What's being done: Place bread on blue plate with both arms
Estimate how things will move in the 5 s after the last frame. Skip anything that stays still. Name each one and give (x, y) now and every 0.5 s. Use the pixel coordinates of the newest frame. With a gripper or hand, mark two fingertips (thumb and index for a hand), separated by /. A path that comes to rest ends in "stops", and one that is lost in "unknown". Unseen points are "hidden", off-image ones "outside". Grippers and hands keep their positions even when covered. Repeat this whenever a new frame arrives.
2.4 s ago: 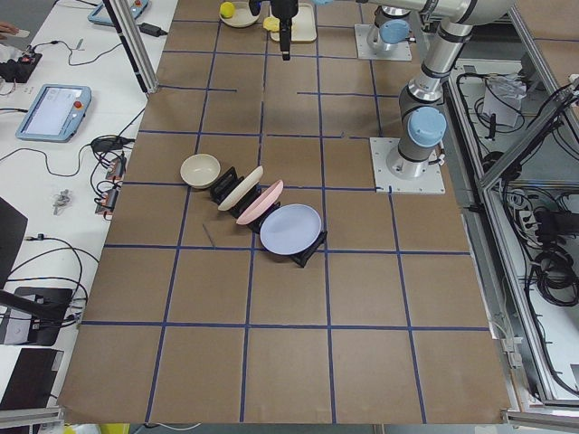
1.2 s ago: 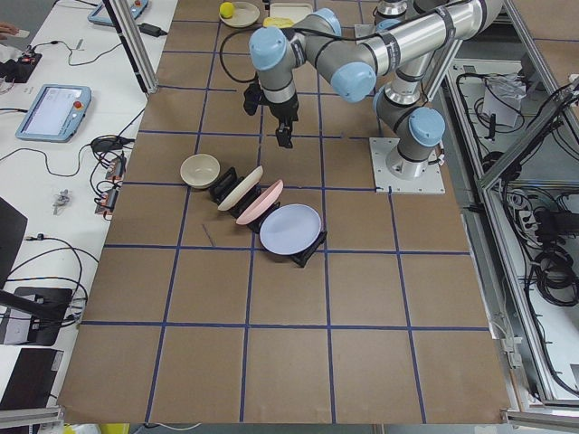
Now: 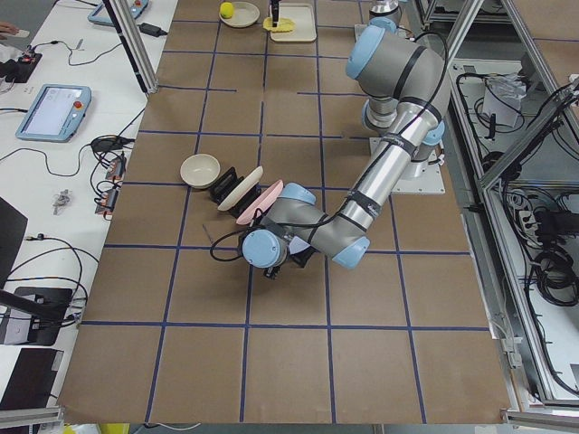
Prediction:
blue plate: (290, 229) (290, 229) (290, 229) (295, 222) (311, 200) (328, 157) (311, 118) (291, 88) (279, 89) (267, 89) (266, 89)
yellow bread: (279, 24) (282, 25) (285, 26) (287, 26) hidden hidden hidden hidden hidden hidden (266, 4)
human hand: (12, 24)/(20, 31) (12, 24)/(20, 31) (12, 24)/(20, 31) (12, 24)/(20, 31) (12, 24)/(20, 31) (18, 30)/(14, 37) (15, 26)/(17, 32) (11, 21)/(19, 27) (12, 23)/(15, 33) (14, 25)/(11, 38) (14, 24)/(7, 35)
robot's left gripper: (278, 267)/(289, 240) (276, 259)/(284, 235) (282, 248)/(284, 241) (282, 242)/(283, 239) (296, 219)/(297, 216) (310, 176)/(311, 173) (289, 118)/(290, 116) (275, 94)/(275, 92) (267, 87)/(267, 85) (257, 91)/(258, 87) (257, 94)/(259, 74)
robot's right gripper: (275, 27)/(274, 16) (276, 31)/(276, 19) (280, 33)/(280, 23) (286, 27)/(286, 25) (283, 0)/outside outside outside outside outside outside (264, 13)/(265, 11)

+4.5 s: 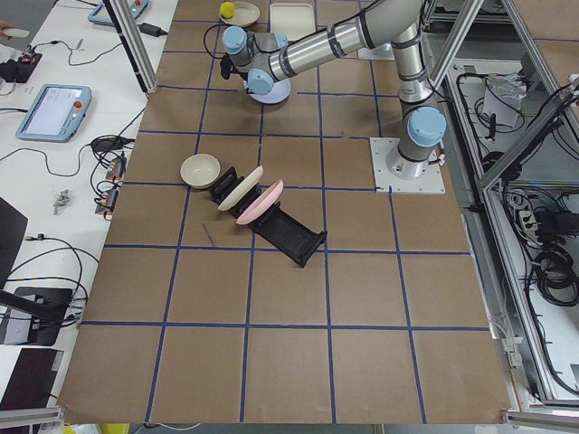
yellow bread: hidden (266, 4) (257, 43) (251, 75) (253, 79) stops
robot's left gripper: (258, 91)/(258, 87) (257, 94)/(259, 75) (277, 80)/(281, 62) (286, 60)/(291, 44) (274, 61)/(280, 44) (274, 64)/(279, 47) (280, 64)/(284, 46) (280, 64)/(283, 46) (280, 64)/(283, 46) (280, 65)/(283, 47) (276, 67)/(280, 50)
robot's right gripper: outside (265, 11)/(265, 10) (252, 62)/(253, 60) (249, 83)/(251, 80) (245, 84)/(250, 74) (244, 56)/(250, 42) (246, 23)/(250, 9) outside outside outside outside

